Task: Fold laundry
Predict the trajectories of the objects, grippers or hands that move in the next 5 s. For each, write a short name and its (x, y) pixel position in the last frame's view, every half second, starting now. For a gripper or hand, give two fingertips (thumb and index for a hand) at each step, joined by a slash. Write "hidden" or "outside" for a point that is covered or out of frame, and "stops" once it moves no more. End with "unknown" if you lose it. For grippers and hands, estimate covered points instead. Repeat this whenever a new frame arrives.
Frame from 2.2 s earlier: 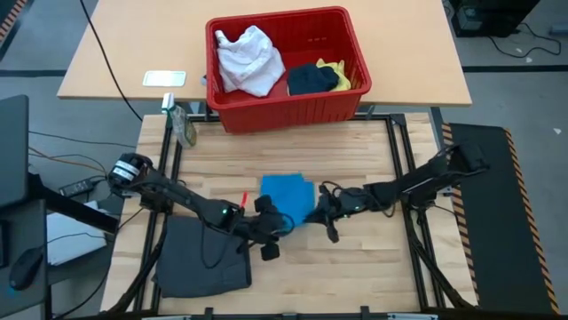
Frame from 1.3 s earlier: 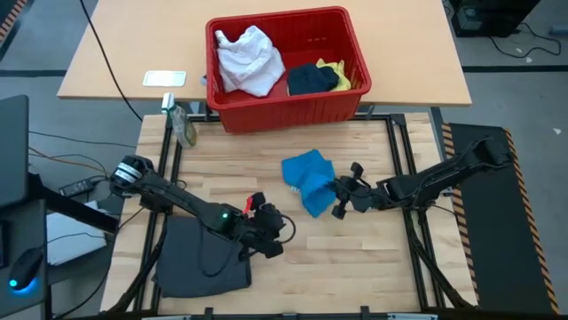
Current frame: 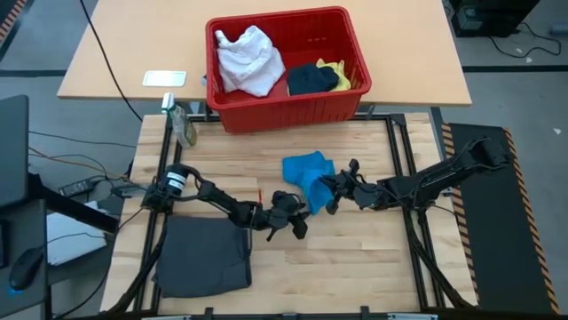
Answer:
blue cloth: (309, 180) (309, 179) (310, 188) (315, 239) (313, 220) (303, 209) (295, 205) (299, 205) (299, 205) (300, 205) (304, 209)
robot's left gripper: (307, 203)/(312, 210) (313, 204)/(319, 214) (305, 209)/(305, 209) (287, 250)/(287, 251) (282, 226)/(282, 227) (266, 207)/(267, 208) (254, 213)/(259, 222) (269, 225)/(271, 236) (269, 231)/(268, 242) (270, 226)/(267, 236) (271, 228)/(271, 232)
robot's right gripper: (319, 177)/(319, 176) (320, 180)/(321, 179) (325, 188)/(326, 187) (347, 223)/(347, 222) (328, 183)/(328, 182) (306, 167)/(309, 160) (320, 198)/(323, 193) (320, 206)/(320, 201) (322, 246)/(320, 234) (317, 251)/(314, 235) (315, 240)/(315, 236)

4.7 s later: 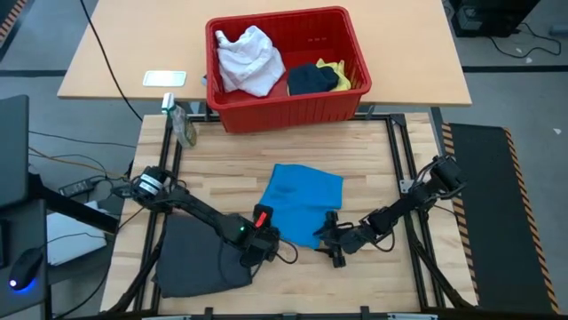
blue cloth: (301, 204) (306, 212) (316, 208) (319, 190) (318, 188) (318, 189) (309, 199) (306, 198) (304, 200) stops
robot's left gripper: (270, 224)/(268, 234) (275, 241)/(275, 241) (302, 224)/(302, 224) (293, 182)/(293, 182) (302, 178)/(304, 182) (305, 202)/(306, 206) (287, 186)/(289, 190) (289, 184)/(291, 188) (289, 185)/(290, 190) (292, 189)/(293, 193) (274, 175)/(278, 179)
robot's right gripper: (315, 248)/(313, 233) (320, 246)/(320, 244) (340, 217)/(340, 216) (348, 179)/(348, 178) (341, 176)/(348, 168) (333, 194)/(339, 185) (326, 231)/(327, 222) (325, 213)/(328, 205) (319, 223)/(321, 215) (322, 220)/(324, 211) (318, 218)/(320, 210)

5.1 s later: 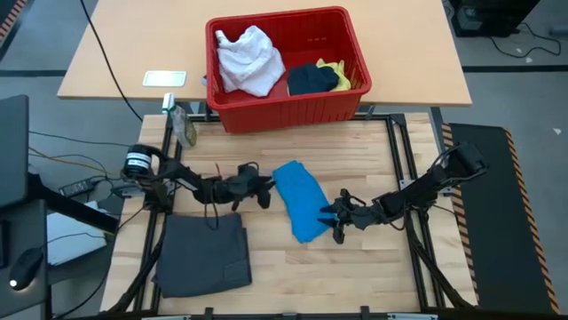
blue cloth: (302, 201) (307, 204) (312, 208) (316, 211) (316, 211) (317, 212) (315, 212) (315, 211) (314, 211) (314, 209) (313, 202)
robot's left gripper: (272, 178)/(276, 182) (283, 185)/(290, 192) (288, 189)/(292, 192) (289, 196)/(294, 202) (289, 197)/(293, 205) (289, 197)/(294, 204) (287, 193)/(292, 200) (278, 191)/(284, 197) (280, 190)/(288, 197) (283, 186)/(288, 193) (289, 186)/(290, 186)
robot's right gripper: (317, 219)/(319, 210) (316, 217)/(318, 208) (312, 203)/(315, 194) (310, 191)/(315, 183) (312, 183)/(317, 175) (312, 191)/(315, 182) (314, 181)/(318, 174) (315, 179)/(321, 169) (305, 190)/(310, 179) (305, 190)/(308, 183) (306, 183)/(306, 182)

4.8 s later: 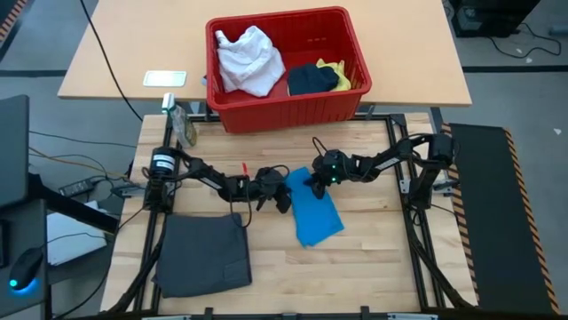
blue cloth: (313, 208) (311, 194) (308, 200) (304, 200) (298, 196) (298, 192) (299, 192) (294, 206) (290, 216) stops
robot's left gripper: (288, 186)/(290, 190) (291, 173)/(292, 173) (296, 189)/(296, 190) (303, 224)/(303, 224) (285, 205)/(286, 206) (287, 195)/(291, 201) (298, 187)/(302, 192) (284, 206)/(288, 213) (277, 220)/(281, 226) (260, 219)/(271, 230) (267, 211)/(279, 222)
robot's right gripper: (306, 187)/(307, 185) (304, 168)/(304, 167) (316, 180)/(316, 179) (321, 215)/(321, 213) (314, 196)/(316, 193) (311, 188)/(317, 178) (313, 180)/(319, 169) (318, 184)/(324, 174) (316, 201)/(319, 191) (303, 210)/(308, 200) (297, 217)/(302, 205)

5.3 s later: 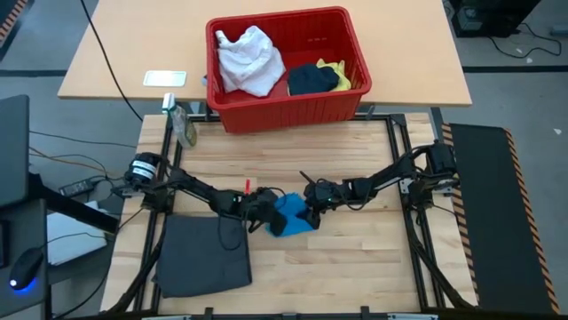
blue cloth: (289, 216) (291, 218) (266, 221) (232, 241) (197, 260) (195, 254) stops
robot's left gripper: (275, 213)/(283, 220) (287, 215)/(287, 216) (259, 215)/(260, 218) (220, 244)/(221, 246) (191, 257)/(192, 260) (183, 242)/(187, 248) (181, 231)/(190, 245) (189, 238)/(197, 251) (238, 229)/(242, 238) (285, 182)/(289, 191) (284, 143)/(287, 153)
robot's right gripper: (297, 217)/(300, 208) (297, 214)/(298, 213) (271, 217)/(271, 216) (237, 241)/(237, 240) (208, 259)/(208, 254) (222, 258)/(223, 244) (228, 247)/(229, 230) (257, 221)/(260, 206) (292, 201)/(298, 188) (306, 197)/(312, 186) (316, 183)/(323, 171)

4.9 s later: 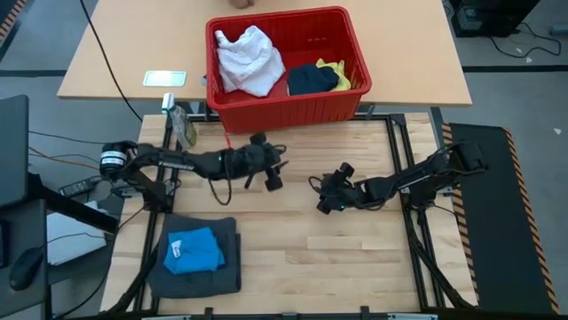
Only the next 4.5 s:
dark navy cloth: (311, 79) (311, 79) (311, 79) (311, 79) (311, 79) (311, 80) (311, 82) (311, 86) (312, 89) (313, 91)
yellow cloth: (334, 76) (334, 76) (334, 76) (334, 76) (334, 76) (333, 76) (331, 78) (329, 82) (330, 86) (331, 88)
bystander's hand: (252, 3)/(242, 7) (241, 7)/(228, 12) (234, 10)/(219, 15) stops
robot's left gripper: (285, 150)/(289, 160) (273, 116)/(277, 126) (258, 101)/(263, 111) (247, 89)/(253, 99) (244, 80)/(250, 89) (245, 81)/(252, 88) (253, 100)/(257, 107) (254, 106)/(258, 115) (256, 110)/(259, 119) (257, 114)/(260, 122)
robot's right gripper: (316, 186)/(323, 175) (319, 162)/(327, 152) (328, 150)/(337, 139) (336, 126)/(346, 116) (339, 119)/(349, 110) (336, 88)/(347, 80) (327, 78)/(337, 72) (322, 93)/(330, 88) (314, 70)/(324, 64) (313, 89)/(322, 83)

